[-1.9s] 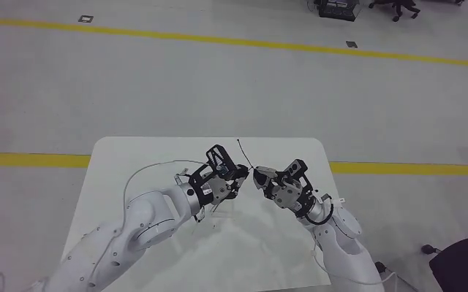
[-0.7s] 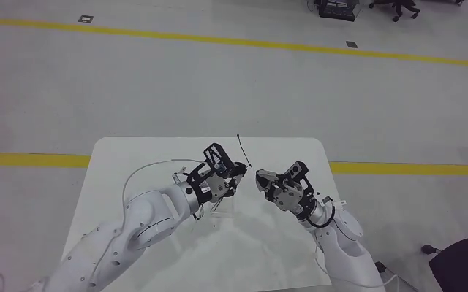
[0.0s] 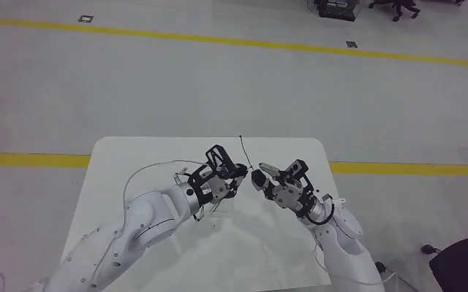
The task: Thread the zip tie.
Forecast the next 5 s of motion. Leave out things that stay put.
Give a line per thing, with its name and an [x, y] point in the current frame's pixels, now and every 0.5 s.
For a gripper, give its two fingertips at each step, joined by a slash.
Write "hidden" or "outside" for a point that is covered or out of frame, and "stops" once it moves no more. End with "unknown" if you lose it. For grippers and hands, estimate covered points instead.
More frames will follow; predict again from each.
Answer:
black zip tie: [245, 153] [246, 153] [244, 154] [242, 155] [244, 152] [244, 153] [258, 162] [261, 171] [261, 180] [261, 183] [262, 187]
black zip tie: [237, 177] [238, 179] [238, 179] [237, 178] [236, 177] [237, 179] [251, 191] [255, 200] [255, 207] [256, 211] [255, 212]
left gripper: [246, 166]/[248, 172] [247, 168]/[249, 173] [247, 168]/[249, 173] [247, 168]/[248, 173] [246, 166]/[247, 172] [246, 168]/[248, 173] [257, 180]/[258, 186] [260, 187]/[261, 194] [260, 195]/[261, 201] [260, 198]/[261, 205] [259, 199]/[260, 206]
right gripper: [253, 172]/[260, 164] [253, 171]/[257, 166] [253, 170]/[256, 167] [254, 171]/[256, 169] [255, 173]/[257, 171] [255, 176]/[270, 161] [261, 173]/[283, 152] [261, 172]/[279, 158] [257, 170]/[270, 163] [255, 168]/[260, 166] [259, 167]/[258, 168]

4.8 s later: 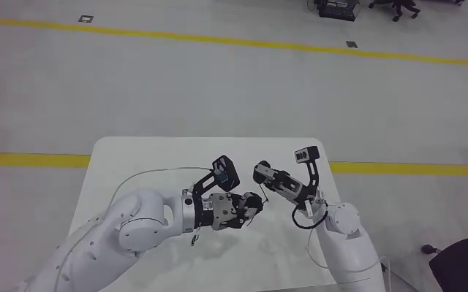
black zip tie: [260, 185] [265, 191] [265, 193] [264, 189] [249, 159] [244, 150] stops
black zip tie: [255, 212] [255, 212] [254, 212] [254, 210] [239, 184] [235, 176] stops
left gripper: [260, 199]/[260, 206] [259, 199]/[260, 206] [259, 199]/[260, 206] [258, 197]/[259, 204] [247, 172]/[249, 177] [244, 164]/[246, 169] stops
right gripper: [258, 167]/[257, 168] [261, 167]/[260, 168] [261, 168]/[259, 170] [256, 172]/[261, 168] [262, 176]/[282, 171] [261, 175]/[290, 165] [256, 170]/[294, 155] [252, 167]/[285, 153] [250, 165]/[272, 155] [251, 165]/[268, 157] [254, 165]/[262, 161]

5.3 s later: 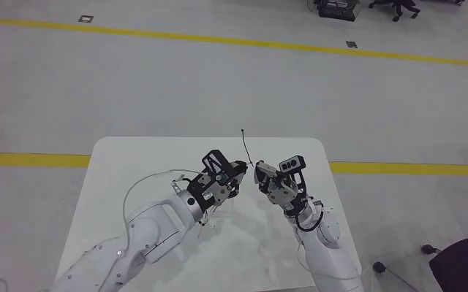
black zip tie: [246, 147] [242, 147] [242, 145] [244, 146] [246, 147] [248, 147] [249, 149] [255, 153] [254, 161] [251, 165] [249, 167]
black zip tie: [236, 174] [235, 172] [235, 170] [236, 171] [238, 172] [238, 172] [238, 172] [238, 169] [238, 167] [237, 163] [237, 159]
left gripper: [245, 163]/[247, 167] [244, 161]/[246, 165] [244, 159]/[246, 164] [245, 160]/[247, 165] [247, 161]/[248, 166] [247, 162]/[249, 166] [247, 161]/[249, 165] [246, 159]/[249, 163] [246, 157]/[249, 162] [247, 152]/[250, 157] [248, 147]/[251, 152]
right gripper: [256, 164]/[259, 163] [255, 164]/[258, 162] [249, 166]/[262, 159] [251, 165]/[259, 160] [253, 164]/[257, 162] [254, 164]/[257, 162] [254, 165]/[256, 164] [254, 168]/[255, 167] [252, 172]/[253, 170] [250, 175]/[251, 173] [248, 178]/[249, 176]

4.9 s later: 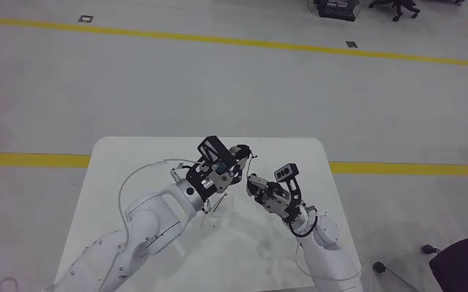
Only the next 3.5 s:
black zip tie: [249, 167] [249, 167] [250, 166] [246, 167] [225, 166] [210, 168] [207, 174] [204, 180]
black zip tie: [237, 159] [237, 159] [231, 160] [223, 164] [205, 169] [195, 176] [195, 183] [195, 190]
left gripper: [248, 147]/[251, 152] [248, 147]/[251, 152] [241, 149]/[243, 153] [232, 153]/[234, 156] [209, 158]/[212, 162] [195, 166]/[198, 170] [193, 174]/[196, 178] [192, 182]/[195, 186]
right gripper: [248, 178]/[249, 176] [248, 179]/[249, 177] [248, 184]/[262, 174] [257, 184]/[280, 171] [268, 181]/[285, 170] [274, 179]/[284, 169] stops

